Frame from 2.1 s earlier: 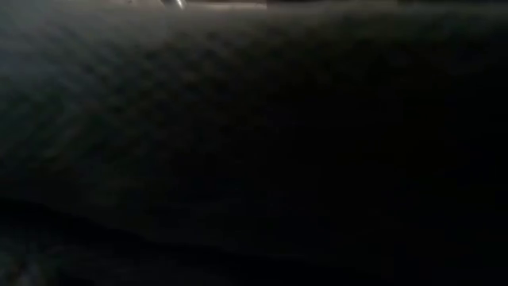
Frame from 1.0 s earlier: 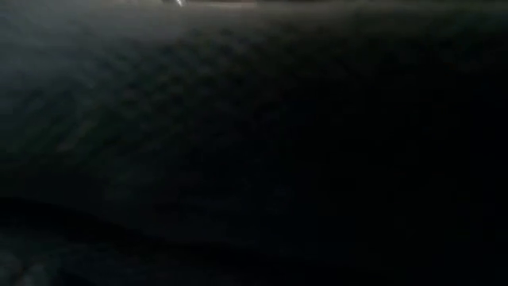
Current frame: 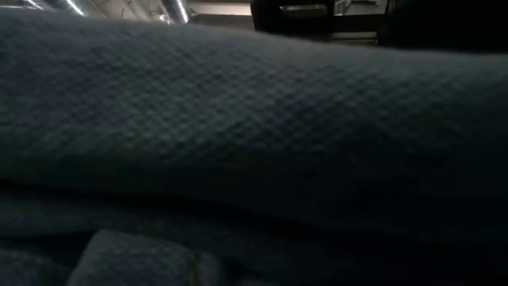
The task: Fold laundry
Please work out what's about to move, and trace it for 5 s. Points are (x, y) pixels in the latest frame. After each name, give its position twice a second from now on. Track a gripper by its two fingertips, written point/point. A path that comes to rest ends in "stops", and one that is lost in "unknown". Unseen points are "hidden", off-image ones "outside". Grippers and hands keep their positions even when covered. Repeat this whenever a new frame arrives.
light blue jeans: (249, 160) (249, 168) (249, 176) (248, 169) (231, 94) (187, 92) (198, 107) (210, 122) (212, 128) (211, 131) (210, 133)
left gripper: outside outside outside outside outside outside outside (148, 119)/(138, 119) (153, 115)/(144, 116) (160, 110)/(151, 111) (168, 102)/(161, 103)

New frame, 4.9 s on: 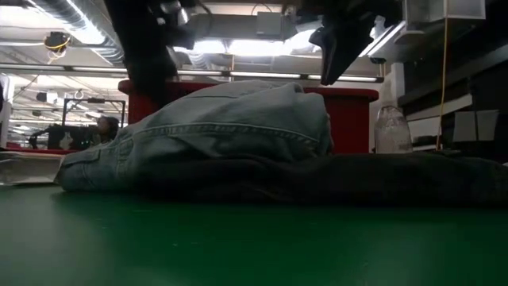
light blue jeans: (210, 133) (210, 134) (211, 139) (213, 140) (213, 140) (207, 145) (204, 149) stops
left gripper: (165, 106)/(157, 108) (182, 94)/(176, 95) (207, 119)/(198, 119) (208, 121)/(199, 122) (207, 81)/(201, 83) (189, 102)/(182, 108) (168, 121)/(157, 129) (155, 110)/(139, 117) (146, 120)/(130, 128) (138, 145)/(127, 154) (125, 162)/(102, 172)
right gripper: (321, 84)/(329, 85) (294, 85)/(300, 85) (290, 104)/(297, 105) (293, 120)/(300, 122) (279, 101)/(286, 102) (277, 113)/(287, 116) (284, 121)/(296, 126) (291, 113)/(302, 118) (291, 119)/(304, 130) (287, 134)/(302, 156) (294, 137)/(310, 158)

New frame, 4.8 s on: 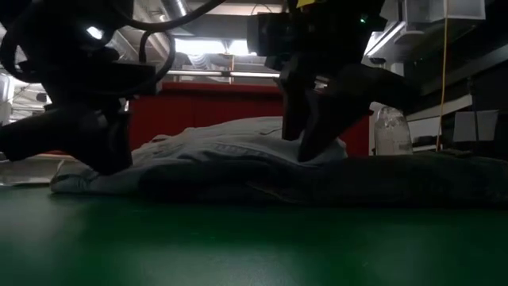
left gripper: (131, 165)/(107, 175) (117, 157)/(94, 167) (148, 89)/(138, 93) (157, 127)/(147, 129) (162, 149)/(152, 151) (179, 132)/(173, 133) (167, 111)/(161, 112) (157, 93)/(152, 95) (158, 93)/(152, 95) (153, 95)/(147, 97) (127, 103)/(121, 105)
right gripper: (288, 141)/(302, 161) (302, 131)/(321, 153) (304, 58)/(319, 67) (306, 105)/(326, 109) (308, 132)/(330, 133) (317, 69)/(333, 69) (329, 98)/(357, 104) (338, 129)/(373, 140) (336, 142)/(369, 156) (335, 153)/(364, 168) (333, 153)/(356, 167)

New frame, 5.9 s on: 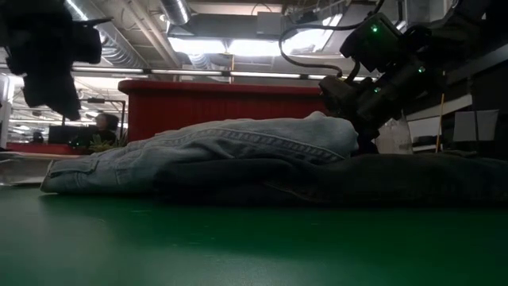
light blue jeans: (206, 150) (206, 150) (206, 150) (208, 150) (214, 150) (216, 149) (216, 149) (217, 149) (224, 141) (233, 119) (240, 101)
left gripper: (80, 118)/(73, 121) (101, 137)/(81, 142) (115, 154)/(86, 159) (121, 165)/(86, 169) (128, 166)/(90, 173) (125, 167)/(86, 174) (123, 166)/(89, 174) (126, 163)/(101, 173) (130, 156)/(114, 165) (143, 132)/(135, 141) (164, 108)/(157, 116)
right gripper: (330, 154)/(343, 165) (330, 154)/(343, 165) (330, 154)/(343, 165) (330, 154)/(343, 165) (331, 154)/(343, 165) (332, 154)/(343, 165) (332, 155)/(342, 165) (332, 156)/(340, 164) (324, 140)/(331, 148) (308, 106)/(314, 114) (306, 88)/(311, 96)

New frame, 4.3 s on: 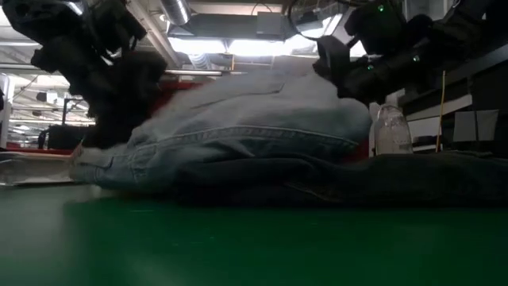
light blue jeans: (232, 129) (235, 105) (247, 95) (258, 86) (270, 76) (319, 76) (356, 85) (370, 102) (367, 104) (359, 114) (355, 119)
left gripper: (133, 145)/(124, 154) (157, 114)/(151, 122) (173, 99)/(167, 107) (189, 84)/(184, 92) (205, 70)/(200, 78) (244, 74)/(239, 82) (267, 90)/(261, 98) (264, 119)/(256, 126) (253, 126)/(243, 134) (230, 134)/(208, 143) (212, 136)/(179, 146)
right gripper: (311, 116)/(317, 124) (303, 92)/(308, 100) (310, 82)/(315, 90) (317, 72)/(322, 80) (324, 62)/(329, 70) (374, 62)/(380, 70) (413, 73)/(420, 80) (431, 95)/(437, 101) (431, 101)/(439, 108) (427, 113)/(445, 119) (422, 109)/(456, 117)

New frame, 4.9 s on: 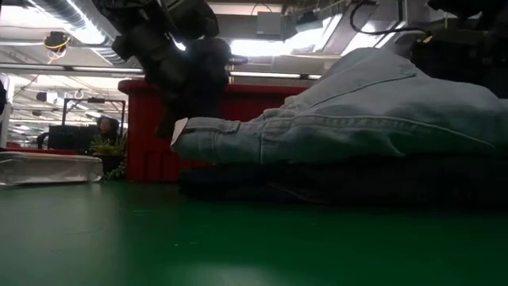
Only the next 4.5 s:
light blue jeans: (355, 118) (355, 119) (353, 123) (351, 127) (352, 129) (352, 130) (351, 129) (351, 129) stops
left gripper: (216, 138)/(184, 149) (194, 127)/(160, 138) (224, 126)/(194, 135) (253, 126)/(227, 132) (263, 126)/(241, 131) (275, 121)/(253, 127) (271, 133)/(249, 138) (266, 139)/(243, 144) (264, 118)/(232, 123) (262, 97)/(221, 103)
right gripper: (421, 113)/(454, 121) (425, 94)/(464, 102) (425, 102)/(458, 108) (425, 111)/(453, 115) (426, 116)/(453, 119) (422, 109)/(448, 112) (410, 122)/(436, 126) (402, 136)/(428, 139) (419, 120)/(447, 123) (437, 103)/(467, 106)

